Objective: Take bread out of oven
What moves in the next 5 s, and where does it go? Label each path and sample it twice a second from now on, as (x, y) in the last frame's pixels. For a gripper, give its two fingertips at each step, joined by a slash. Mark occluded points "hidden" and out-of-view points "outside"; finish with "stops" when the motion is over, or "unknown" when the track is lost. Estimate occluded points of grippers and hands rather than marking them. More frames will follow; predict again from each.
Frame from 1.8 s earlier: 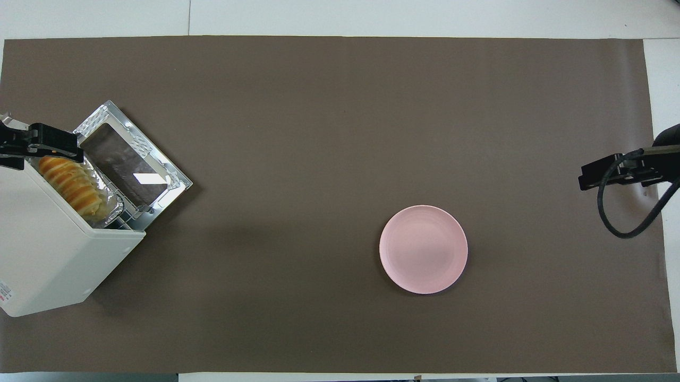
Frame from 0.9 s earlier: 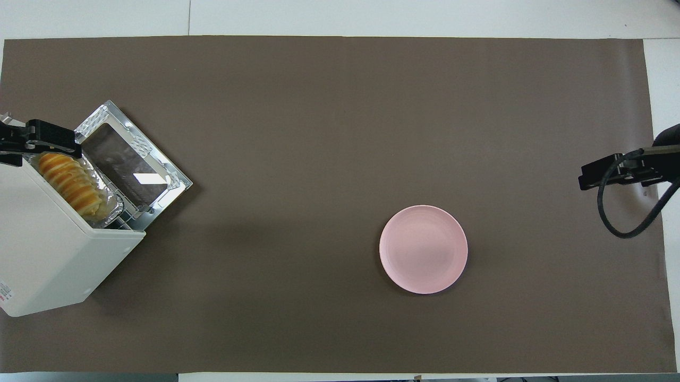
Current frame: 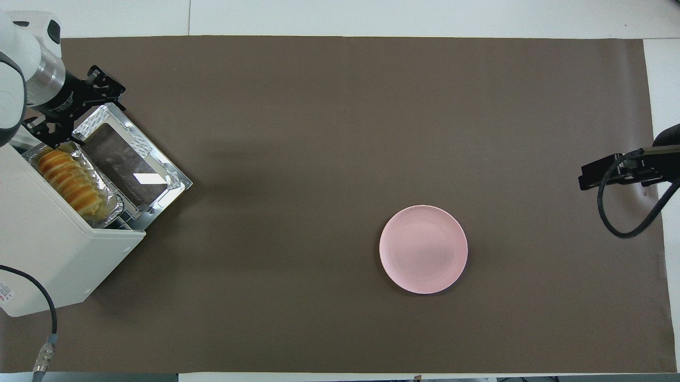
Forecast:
foil tray: (72, 187) (72, 187) (72, 187) (72, 187) (82, 179) (122, 158) (223, 154) (291, 176) (305, 183) (311, 187) (311, 188)
golden bread loaf: (71, 185) (71, 185) (71, 185) (71, 184) (80, 176) (120, 154) (224, 148) (294, 169) (309, 175) (314, 179) (312, 180)
robot's left gripper: (117, 106)/(79, 138) (126, 133)/(92, 163) (128, 148)/(95, 178) (130, 159)/(101, 186) (117, 175)/(115, 178) (147, 150)/(146, 151) (264, 160)/(264, 160) (313, 199)/(313, 199) (329, 196)/(329, 196) (340, 197)/(327, 197) (280, 142)/(237, 151)
robot's right gripper: (642, 179)/(584, 183) (642, 179)/(584, 183) (642, 179)/(584, 183) (642, 179)/(584, 183) (643, 179)/(585, 182) (643, 179)/(586, 182) (642, 179)/(584, 183) (644, 179)/(586, 183) (643, 181)/(585, 184) (633, 179)/(575, 184) (564, 177)/(508, 177)

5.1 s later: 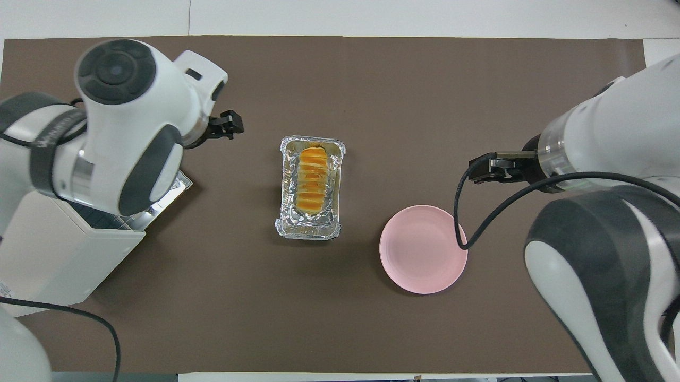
foil tray: (310, 188) (310, 188) (310, 188) (310, 188) (310, 188) (312, 188) (321, 181) (386, 149) (438, 137) (444, 138) (446, 138)
golden bread loaf: (311, 180) (311, 180) (311, 180) (311, 180) (311, 180) (314, 180) (325, 174) (387, 143) (437, 130) stops
robot's left gripper: (234, 132)/(188, 143) (105, 132)/(56, 153) (105, 150)/(55, 171) (94, 148)/(45, 172) (97, 163)/(46, 181) (91, 176)/(38, 192) (91, 175)/(38, 188) (89, 176)/(36, 186) (81, 177)/(26, 182) stops
robot's right gripper: (538, 179)/(483, 177) (424, 184)/(379, 176) (373, 195)/(334, 187) (369, 185)/(332, 177) (366, 187)/(332, 182) (346, 184)/(340, 184) (350, 176)/(349, 176) (424, 134)/(424, 134) (466, 128)/(465, 128) (475, 134)/(462, 135) (495, 128)/(456, 130)

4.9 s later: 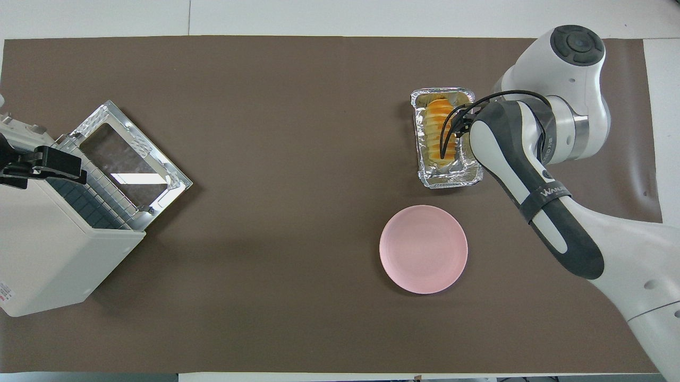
golden bread loaf: (441, 132) (441, 132) (441, 131) (442, 130) (445, 127) (450, 129) (437, 168) (420, 225) (418, 246) stops
robot's right gripper: (494, 131)/(459, 132) (476, 129)/(437, 133) (466, 134)/(429, 138) (455, 135)/(436, 137) (451, 132)/(446, 133) (458, 132)/(454, 132) (441, 174)/(438, 174) (417, 238)/(413, 238) (423, 255)/(420, 255) (432, 253)/(410, 253) (481, 212)/(435, 214)

